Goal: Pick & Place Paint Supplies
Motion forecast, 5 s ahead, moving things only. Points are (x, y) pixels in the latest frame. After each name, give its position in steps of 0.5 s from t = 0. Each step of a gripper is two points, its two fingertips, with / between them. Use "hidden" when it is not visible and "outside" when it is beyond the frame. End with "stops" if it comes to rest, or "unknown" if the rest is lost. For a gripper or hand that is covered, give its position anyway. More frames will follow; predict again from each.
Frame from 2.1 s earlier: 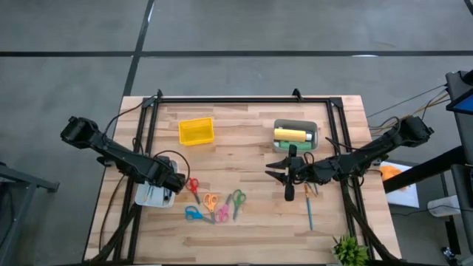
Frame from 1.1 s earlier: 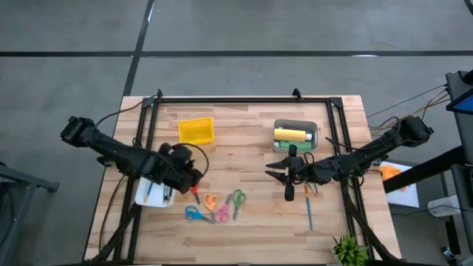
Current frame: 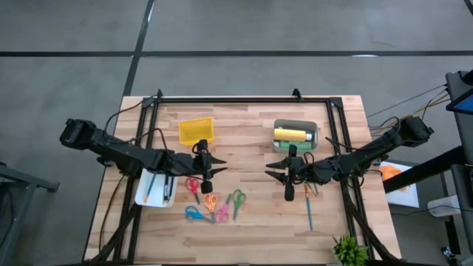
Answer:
robot's right gripper: (265, 171)/(266, 166) (265, 171)/(266, 166) (265, 171)/(266, 166) (265, 171)/(266, 167) (267, 181)/(269, 178) (291, 198)/(295, 197) (306, 209)/(311, 208) (307, 209)/(312, 208) (307, 208)/(311, 207) stops

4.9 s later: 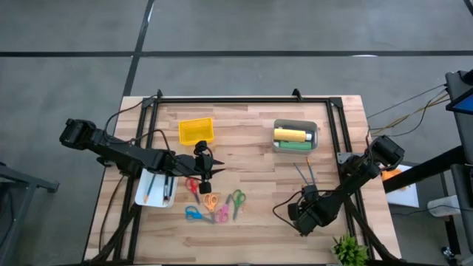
blue paintbrush with orange bristles: hidden hidden (285, 191) (254, 177) (235, 171) (229, 172) stops
robot's right gripper: (307, 207)/(308, 207) (306, 205)/(308, 204) (283, 191)/(284, 191) (250, 174)/(251, 173) (233, 172)/(235, 172) (228, 172)/(229, 172) (229, 172)/(231, 172) (228, 173)/(230, 172) (227, 173)/(229, 172) (225, 173)/(230, 172) (231, 169)/(236, 167)

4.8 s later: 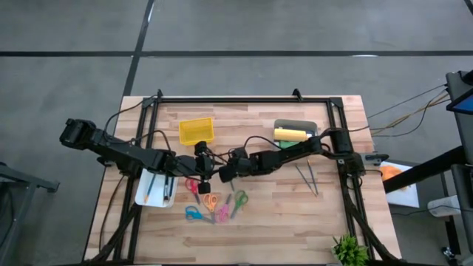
robot's left gripper: (223, 164)/(223, 169) (223, 164)/(223, 169) (222, 164)/(223, 170) (221, 165)/(221, 170) (220, 165)/(221, 170) (220, 165)/(221, 170) (216, 169)/(218, 172) (218, 163)/(221, 165) (225, 162)/(229, 163) stops
robot's right gripper: (227, 170)/(232, 169) (235, 170)/(239, 167) (253, 172)/(257, 168) (265, 176)/(268, 171) (273, 173)/(275, 167) stops

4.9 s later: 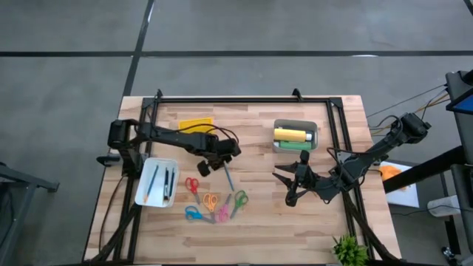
blue paintbrush with orange bristles: (228, 172) (228, 172) (228, 172) (227, 172) (217, 170) (194, 168) (169, 173) (163, 182) (160, 186) (161, 184) (163, 183)
robot's left gripper: (224, 165)/(228, 163) (223, 165)/(227, 163) (223, 165)/(224, 164) (223, 165)/(224, 164) (220, 163)/(221, 162) (199, 158)/(200, 158) (168, 164)/(170, 164) (159, 174)/(160, 174) (161, 178)/(163, 178) (164, 171)/(165, 171) (166, 173)/(167, 173)

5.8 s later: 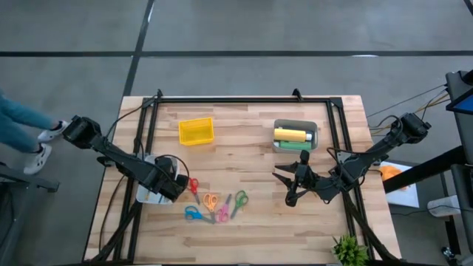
robot's left gripper: (169, 178)/(170, 178) (168, 178)/(173, 179) (167, 178)/(172, 179) (174, 171)/(178, 172) (201, 157)/(204, 162) (220, 163)/(221, 170) (228, 164)/(227, 170) stops

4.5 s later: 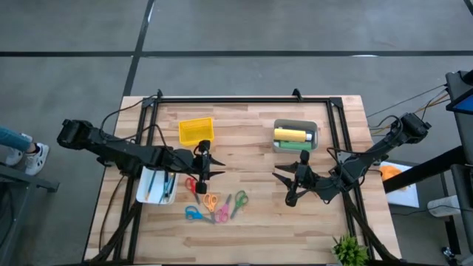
thin grey-blue paintbrush: (305, 180) (305, 180) (305, 180) (305, 180) (305, 180) (305, 180) (305, 180) (305, 180) (303, 178) (298, 174) (285, 172)
thin grey-blue paintbrush: (312, 175) (312, 175) (312, 175) (312, 175) (312, 175) (312, 175) (312, 175) (312, 175) (314, 173) (319, 166) (319, 166)
robot's right gripper: (273, 173)/(275, 167) (273, 173)/(275, 167) (272, 172)/(274, 168) (296, 169)/(301, 166) (303, 175)/(307, 171) (301, 177)/(305, 174) (299, 176)/(303, 173) (300, 176)/(303, 173) (302, 174)/(303, 174) (299, 174)/(299, 174) (281, 175)/(281, 175)

